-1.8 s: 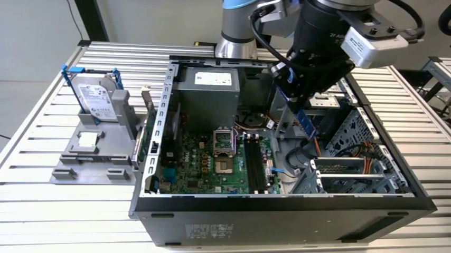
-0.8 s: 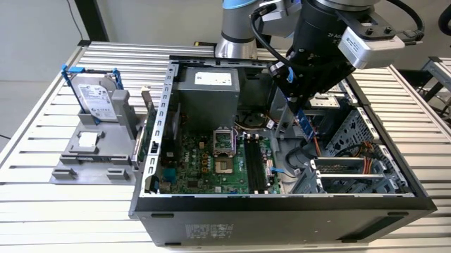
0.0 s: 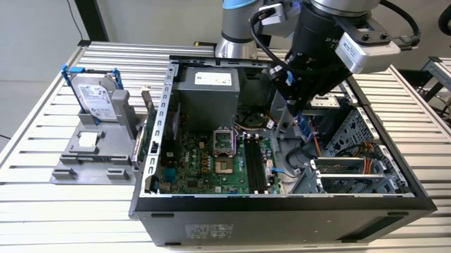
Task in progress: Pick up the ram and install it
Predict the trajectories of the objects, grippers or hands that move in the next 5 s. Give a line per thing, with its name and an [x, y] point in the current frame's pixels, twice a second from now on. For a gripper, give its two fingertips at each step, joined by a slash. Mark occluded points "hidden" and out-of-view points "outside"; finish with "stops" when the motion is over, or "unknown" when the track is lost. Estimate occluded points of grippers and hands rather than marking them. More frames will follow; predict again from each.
blue RAM stick: [295, 112] [293, 115] [292, 118] [291, 119] [291, 119] [291, 120] [290, 121] [289, 123] stops
gripper: [293, 111]/[293, 111] [292, 113]/[292, 113] [292, 115]/[292, 115] [291, 116]/[291, 116] [291, 116]/[291, 116] [291, 117]/[291, 117] [290, 118]/[290, 118] [290, 120]/[290, 120] stops

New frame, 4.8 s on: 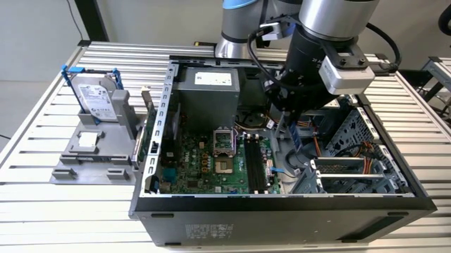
blue RAM stick: [288, 124] [288, 126] [287, 129] [285, 131] [284, 134] [280, 136] [277, 138] [273, 140] [271, 143] [270, 145] [269, 148]
gripper: [289, 122]/[289, 122] [288, 123]/[288, 123] [287, 125]/[287, 125] [286, 128]/[286, 128] [285, 131]/[285, 131] [283, 134]/[283, 134] [277, 135]/[277, 135] [273, 137]/[273, 137] [272, 140]/[272, 140] [271, 143]/[271, 143] [270, 145]/[270, 145]

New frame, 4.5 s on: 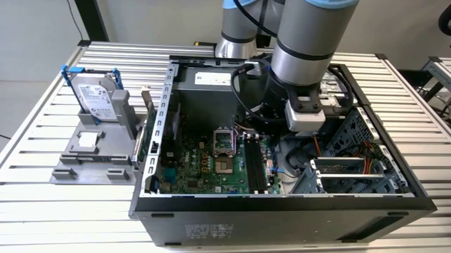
blue RAM stick: [270, 145] [269, 148] [267, 150] [266, 152] [264, 155] [263, 158] [263, 160] stops
gripper: [271, 143]/[271, 143] [270, 145]/[270, 145] [269, 148]/[269, 148] [268, 150]/[268, 150] [266, 153]/[266, 153] [264, 156]/[264, 156] [264, 159]/[264, 159] stops

